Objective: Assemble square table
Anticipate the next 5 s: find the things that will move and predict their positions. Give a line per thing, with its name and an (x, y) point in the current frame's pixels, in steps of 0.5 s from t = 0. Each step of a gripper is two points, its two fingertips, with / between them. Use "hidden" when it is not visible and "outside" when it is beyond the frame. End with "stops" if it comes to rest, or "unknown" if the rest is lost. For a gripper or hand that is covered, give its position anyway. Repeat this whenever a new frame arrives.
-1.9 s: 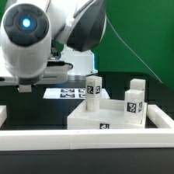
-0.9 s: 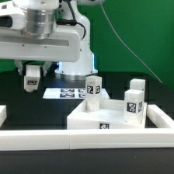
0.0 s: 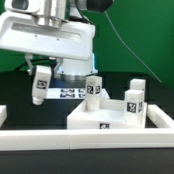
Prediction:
white table leg: (41, 85) (65, 79) (66, 80) (80, 81) (74, 83) (81, 84) (82, 86) (84, 88) (83, 91) (82, 95) (80, 95)
gripper: (34, 76)/(48, 77) (57, 70)/(71, 70) (59, 71)/(72, 71) (73, 71)/(87, 71) (66, 72)/(80, 73) (74, 73)/(88, 74) (70, 75)/(83, 75) (77, 78)/(90, 78) (78, 80)/(92, 80) (73, 84)/(87, 85) (73, 85)/(87, 85)

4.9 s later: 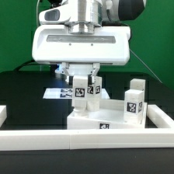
white table leg: (80, 95) (82, 95) (82, 96) (83, 96) (83, 97) (81, 99) (80, 101) stops
white square tabletop with attached legs: (108, 115) (108, 115) (108, 115) (108, 115) (108, 115) (106, 115) stops
gripper: (73, 85)/(87, 85) (75, 85)/(88, 85) (75, 85)/(89, 85) (75, 85)/(89, 85) (76, 86)/(89, 87) (75, 92)/(89, 93) (74, 93)/(88, 94) (66, 92)/(95, 94) (63, 84)/(94, 86) (67, 91)/(97, 91) (71, 92)/(101, 90)

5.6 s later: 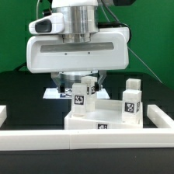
white table leg: (79, 101) (78, 101) (78, 101) (85, 101) (91, 102) stops
white square tabletop with attached legs: (105, 116) (104, 116) (105, 115) (109, 114) (113, 114) (113, 113) (113, 113) (113, 113) (113, 113) (113, 113) (112, 114)
gripper: (64, 93)/(95, 92) (70, 92)/(84, 92) (70, 92)/(83, 92) (76, 92)/(86, 93) (82, 92)/(88, 95) (81, 92)/(92, 96) (78, 93)/(104, 97) (76, 95)/(106, 95) (75, 96)/(106, 94) (78, 96)/(100, 94) (83, 95)/(96, 95)

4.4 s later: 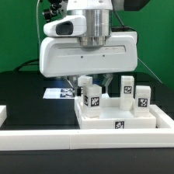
white table leg: (92, 102) (91, 102) (93, 103) (95, 103) (99, 103) (100, 104) (100, 104) (100, 104) (100, 104) (98, 104) (97, 104)
white square tabletop with attached legs: (113, 113) (112, 114) (111, 113) (109, 112) (107, 112) stops
gripper: (75, 96)/(103, 93) (83, 95)/(96, 95) (82, 95)/(95, 96) (89, 95)/(98, 97) (95, 95)/(100, 98) (93, 94)/(104, 98) (85, 95)/(110, 98) (85, 96)/(115, 97) (83, 97)/(114, 96) (89, 97)/(104, 96) (90, 97)/(104, 97)

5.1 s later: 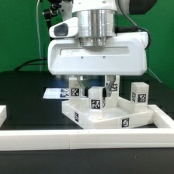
white table leg: (97, 104) (101, 104) (103, 104) (103, 105) (104, 105) (104, 105) (104, 105) (104, 105) (103, 105) stops
gripper: (90, 97)/(103, 97) (96, 96)/(105, 97) (98, 95)/(102, 98) (98, 96)/(101, 98) (89, 96)/(109, 100) (86, 97)/(113, 99) (86, 97)/(118, 97) (87, 97)/(118, 97) (95, 97)/(109, 97) (95, 96)/(107, 97) (97, 96)/(104, 98)

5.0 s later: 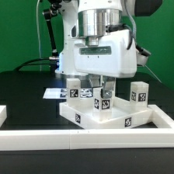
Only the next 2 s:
white table leg: (102, 104) (100, 104) (98, 104) stops
white square tabletop with attached legs: (105, 113) (111, 113) (117, 114) stops
gripper: (97, 96)/(104, 98) (95, 95)/(96, 98) (96, 94)/(97, 98) (94, 94)/(110, 98) (97, 94)/(113, 98)

